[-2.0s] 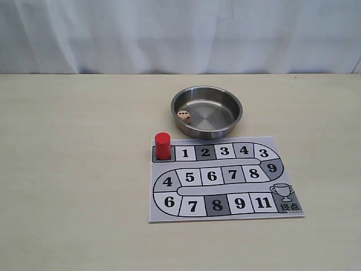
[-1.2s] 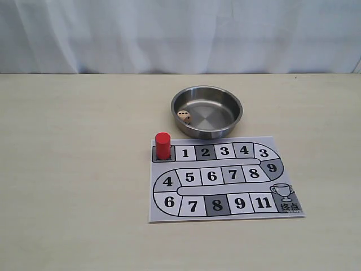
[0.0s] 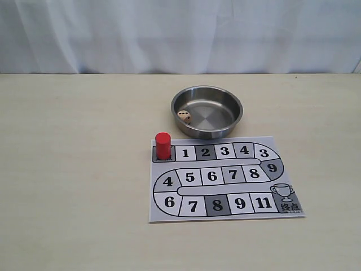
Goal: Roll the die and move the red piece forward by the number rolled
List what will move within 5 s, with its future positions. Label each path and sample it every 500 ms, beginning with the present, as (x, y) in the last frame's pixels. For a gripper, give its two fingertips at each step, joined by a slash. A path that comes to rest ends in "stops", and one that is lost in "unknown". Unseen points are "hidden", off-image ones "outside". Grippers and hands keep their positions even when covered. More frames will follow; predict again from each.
robot's right gripper: outside outside outside (359, 61)/outside (285, 75)/(300, 73) (255, 69)/(266, 66) (231, 70)/(239, 66) (213, 87)/(223, 81) (189, 101)/(194, 86) (196, 117)/(196, 99) (192, 119)/(193, 102)

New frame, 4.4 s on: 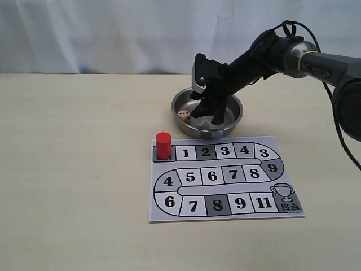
wooden die: (184, 117) (184, 117) (184, 117) (184, 117) (184, 116) (184, 116) (196, 115) (228, 111) (259, 107) (310, 119) (341, 135)
robot's right gripper: (193, 115)/(193, 97) (194, 119)/(194, 102) (191, 122)/(192, 105) (190, 123)/(191, 106) (186, 124)/(187, 108) (186, 126)/(187, 110) (186, 124)/(187, 110) (199, 80)/(211, 73) (244, 91)/(259, 92) (303, 121)/(323, 122) (328, 133)/(349, 132)

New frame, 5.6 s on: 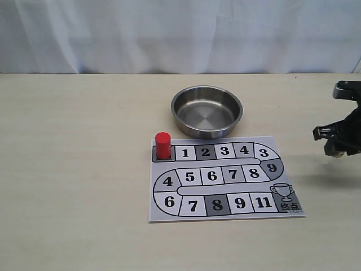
wooden die: (336, 150) (293, 178) (293, 182) stops
robot's right gripper: (328, 150)/(349, 150) (294, 140)/(329, 143) (296, 141)/(330, 144) (311, 131)/(334, 134) (317, 165)/(320, 165) (312, 185)/(314, 185) (309, 199)/(311, 199) (311, 199)/(313, 198) (297, 157)/(299, 157) (206, 127)/(230, 121) (156, 136)/(181, 128)

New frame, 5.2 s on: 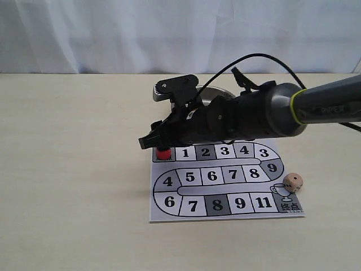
red cylindrical game piece: (163, 146) (164, 146) (165, 146) (169, 145) (180, 141) hidden hidden hidden (187, 145) stops
robot's right gripper: (152, 138)/(176, 130) (154, 143)/(177, 136) (158, 141)/(174, 136) (156, 140)/(173, 135) (173, 136)/(189, 132) (178, 141)/(193, 137) (177, 141)/(194, 137) (175, 144)/(196, 138) (174, 124)/(193, 120) (233, 139)/(235, 139) (317, 159)/(319, 159)

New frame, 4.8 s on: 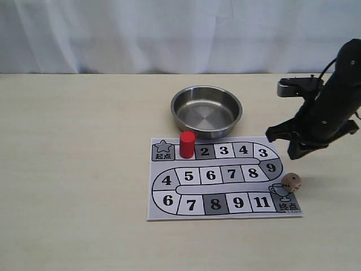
robot's right gripper: (291, 155)/(294, 155) (328, 161)/(330, 161) (351, 128)/(353, 128) outside outside outside outside outside outside outside outside

